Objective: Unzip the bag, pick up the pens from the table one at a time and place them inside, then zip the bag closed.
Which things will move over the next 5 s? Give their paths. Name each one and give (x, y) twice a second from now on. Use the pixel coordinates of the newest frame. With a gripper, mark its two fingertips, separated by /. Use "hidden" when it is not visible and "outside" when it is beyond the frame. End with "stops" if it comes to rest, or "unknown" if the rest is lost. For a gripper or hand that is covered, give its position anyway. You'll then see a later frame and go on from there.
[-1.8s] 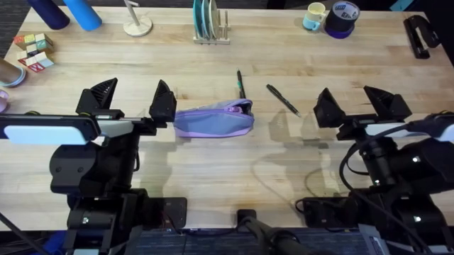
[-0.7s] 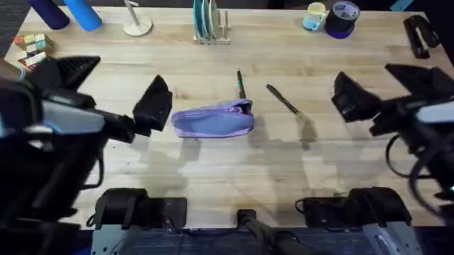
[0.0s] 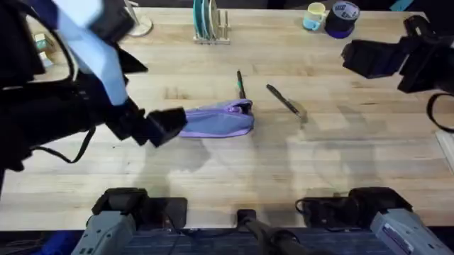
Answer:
robot's left gripper: (150, 71)/(182, 106) (163, 86)/(180, 125) (160, 89)/(175, 127) (174, 96)/(180, 129) (188, 101)/(191, 130) (188, 106)/(190, 128) (189, 116)/(189, 116) stops
robot's right gripper: (348, 44)/(393, 41) (348, 44)/(393, 40) (349, 42)/(394, 38) (349, 42)/(394, 38) (349, 42)/(394, 37) (349, 42)/(394, 37) (341, 53)/(380, 55) (300, 64)/(320, 72) (277, 82)/(294, 96) (260, 89)/(278, 100) (242, 101)/(261, 109)

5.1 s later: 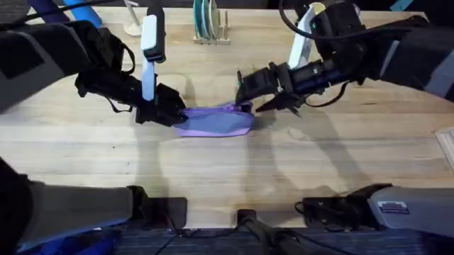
robot's right gripper: (237, 98)/(256, 107) (227, 100)/(247, 110) (222, 104)/(241, 110) (232, 107)/(232, 107) (234, 99)/(234, 99) (231, 83)/(231, 83) (253, 81)/(282, 68) (295, 82)/(321, 83) (284, 92)/(295, 102) (278, 94)/(288, 109) (270, 96)/(282, 107)

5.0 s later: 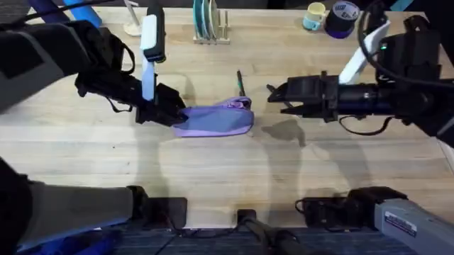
robot's right gripper: (270, 96)/(282, 107) (254, 95)/(270, 104) (242, 98)/(258, 108) (234, 96)/(251, 105) (229, 96)/(246, 106) (228, 96)/(245, 105) (233, 99)/(241, 103) (236, 99)/(236, 99) (228, 93)/(228, 93) (212, 95)/(212, 95) (180, 95)/(180, 95)

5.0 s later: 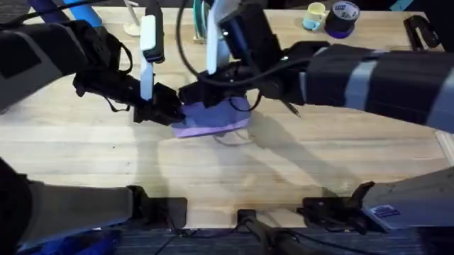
robot's left gripper: (187, 115)/(187, 115) (187, 114)/(187, 114) (187, 114)/(187, 114) (185, 101)/(188, 129) (172, 84)/(175, 116) (156, 69)/(162, 105) stops
robot's right gripper: (180, 95)/(180, 95) (174, 100)/(174, 100) (205, 86)/(228, 63) (225, 64)/(253, 37) (238, 76)/(259, 39) (236, 42)/(236, 41) (219, 90)/(219, 90) (210, 104)/(210, 104) (206, 108)/(206, 108) (212, 126)/(202, 96) (209, 119)/(204, 85)

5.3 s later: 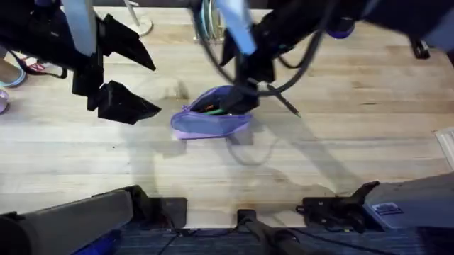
robot's right gripper: (219, 100)/(222, 63) (262, 74)/(276, 43) (281, 69)/(299, 42) (276, 79)/(292, 57) (270, 94)/(289, 79) (275, 91)/(275, 90) (274, 76)/(275, 76) (256, 82)/(256, 82) (230, 99)/(230, 99) (208, 105)/(208, 105) (195, 113)/(194, 112)

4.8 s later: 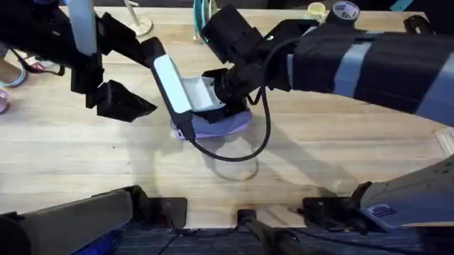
black and green pen: hidden hidden (243, 88) (243, 88) (243, 88) (243, 88) (243, 88) (243, 88) (245, 88) (258, 78) (274, 63)
robot's right gripper: (200, 112)/(200, 112) (199, 132)/(186, 98) (201, 109)/(203, 73) (223, 44)/(249, 25) (228, 53)/(256, 47) (232, 61)/(260, 59) (227, 72)/(254, 69) (236, 74)/(249, 72) (244, 72)/(244, 72) (252, 49)/(252, 49) (241, 50)/(241, 50)

